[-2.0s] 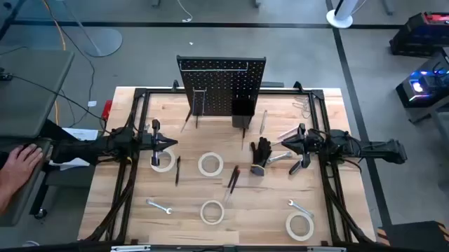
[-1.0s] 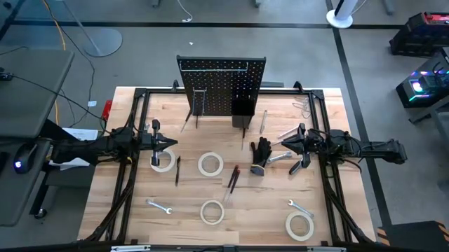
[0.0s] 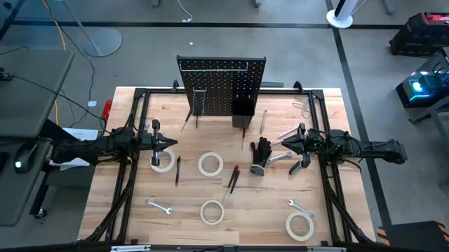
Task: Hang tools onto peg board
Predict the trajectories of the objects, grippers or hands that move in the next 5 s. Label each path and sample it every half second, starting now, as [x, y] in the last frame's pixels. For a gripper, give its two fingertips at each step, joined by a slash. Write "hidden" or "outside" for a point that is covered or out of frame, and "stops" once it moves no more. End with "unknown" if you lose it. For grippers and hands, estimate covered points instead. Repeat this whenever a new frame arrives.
robot's left gripper: [178, 142]/[178, 142] [178, 142]/[178, 142] [178, 142]/[178, 142] [178, 142]/[178, 142] [178, 142]/[178, 142] [178, 141]/[178, 141] [160, 130]/[160, 130] [167, 100]/[167, 100] [178, 110]/[178, 111] [157, 148]/[163, 156] [157, 149]/[161, 159]
robot's right gripper: [281, 144]/[281, 144] [281, 144]/[281, 144] [281, 144]/[281, 144] [282, 142]/[282, 142] [337, 95]/[337, 95] [296, 85]/[296, 85] [291, 81]/[291, 81] [292, 80]/[292, 80] [279, 123]/[279, 122] [263, 132]/[267, 127] [266, 136]/[270, 131]

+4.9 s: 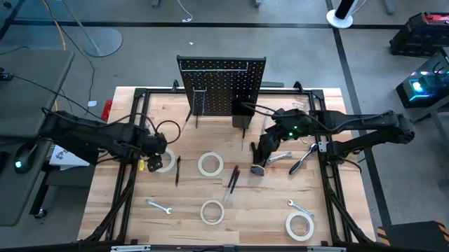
black-handled ratchet: [303, 160] [303, 160] [303, 160] [303, 160] [299, 160] [291, 160] [279, 165] [271, 183] [270, 185] stops
dark-handled screwdriver: hidden [288, 139] [288, 139] [288, 139] [287, 137] [283, 131] [275, 130] stops
slim pale pink tool: hidden hidden hidden [290, 132] [288, 130] [280, 124] [272, 120] stops
robot's left gripper: [156, 149]/[160, 159] [165, 149]/[171, 158] [165, 151]/[171, 160] [167, 155]/[172, 165] [165, 155]/[170, 164] [164, 163]/[168, 171] [179, 158]/[179, 165] [196, 116]/[194, 123] [199, 128]/[197, 134] [196, 133]/[195, 139] [196, 132]/[196, 138]
robot's right gripper: [261, 136]/[265, 132] [272, 136]/[278, 133] [298, 151]/[306, 152] [293, 162]/[301, 164] [296, 164]/[302, 168] [291, 163]/[294, 164] [283, 155]/[286, 154] [274, 130]/[274, 130] [270, 173]/[273, 173] [265, 180]/[274, 180] [270, 180]/[272, 180]

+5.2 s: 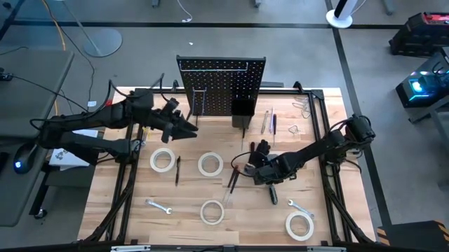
black-handled ratchet: [271, 188] hidden [250, 120] [232, 117] [225, 120] [224, 117] [228, 113] [235, 111] [241, 110] [247, 107] [253, 102]
silver wrench: [279, 157] hidden [290, 159] stops
robot's left gripper: [198, 129]/[197, 135] [199, 104]/[194, 110] [224, 106]/[220, 113] [231, 108]/[228, 117] [231, 108]/[228, 116] [229, 108]/[229, 109] [230, 106]/[231, 107] [239, 102]/[240, 104] [242, 104]/[243, 106] [225, 103]/[228, 112] [201, 104]/[204, 112]
robot's right gripper: [272, 180]/[273, 180] [281, 170]/[282, 170] [247, 120]/[248, 119] [228, 117]/[228, 116] [221, 121]/[221, 120] [226, 122]/[227, 118] [236, 105]/[241, 99] [231, 104]/[237, 98] [236, 97]/[237, 96] [250, 95]/[252, 94] [250, 86]/[252, 85]

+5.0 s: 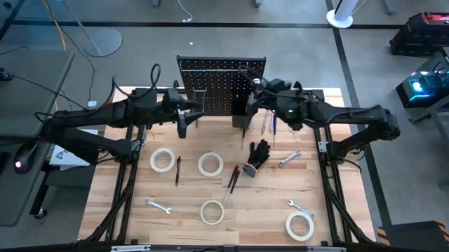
robot's left gripper: [201, 104]/[204, 112] [197, 107]/[201, 114] [194, 105]/[198, 112] [189, 102]/[193, 109] [188, 104]/[193, 111] [180, 105]/[183, 112] [179, 116]/[181, 123] [171, 132]/[175, 137] [164, 150]/[169, 155] [168, 156]/[173, 161] [169, 155]/[174, 160]
robot's right gripper: [250, 86]/[252, 85] [250, 91]/[253, 90] [246, 94]/[254, 90] [246, 99]/[254, 96] [246, 103]/[254, 101] [247, 124]/[253, 121] [260, 131]/[266, 127] [262, 131]/[269, 127] [265, 131]/[272, 127] [268, 132]/[275, 128] [284, 144]/[292, 141]

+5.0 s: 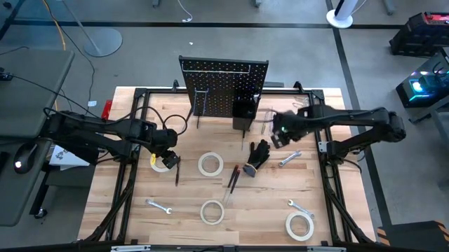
silver wrench: [290, 159] [290, 159] [290, 159] [289, 159] [284, 162] [274, 169] [268, 174] [264, 181] [260, 188] stops
robot's left gripper: [169, 155]/[174, 160] [172, 153]/[177, 158] [179, 151]/[184, 156] [190, 148]/[194, 153] [195, 143]/[198, 148] [205, 141]/[208, 147] [240, 177]/[241, 183] [254, 200]/[255, 205] [249, 195]/[249, 195] stops
robot's right gripper: [282, 142]/[290, 138] [301, 154]/[301, 154] [292, 156]/[292, 156] [296, 154]/[296, 154] [286, 155]/[286, 155] [278, 165]/[278, 165] [273, 171]/[273, 171] [271, 177]/[271, 177] [266, 185]/[266, 185] [265, 188]/[265, 188] [273, 189]/[273, 189]

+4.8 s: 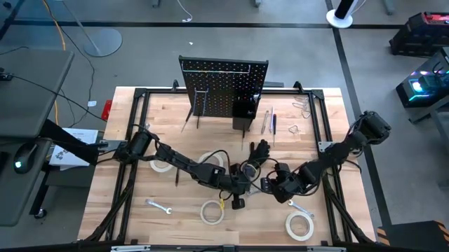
silver wrench: [257, 191] [260, 190] [265, 193] [265, 195] [265, 197] [267, 194] stops
robot's left gripper: [249, 190]/[249, 190] [249, 193]/[249, 193] [250, 197]/[250, 197] [253, 196]/[253, 196] [255, 193]/[255, 193] [252, 180]/[252, 180] [230, 171]/[230, 171] [248, 181]/[248, 181] [260, 189]/[260, 189] [260, 191]/[260, 191] [259, 187]/[259, 187]
robot's right gripper: [268, 189]/[268, 189] [280, 187]/[280, 187] [284, 190]/[285, 189] [280, 200]/[278, 189] [273, 195]/[273, 194] [275, 192]/[275, 192] [268, 194]/[268, 193] [285, 198]/[285, 198] [283, 198]/[283, 198] stops

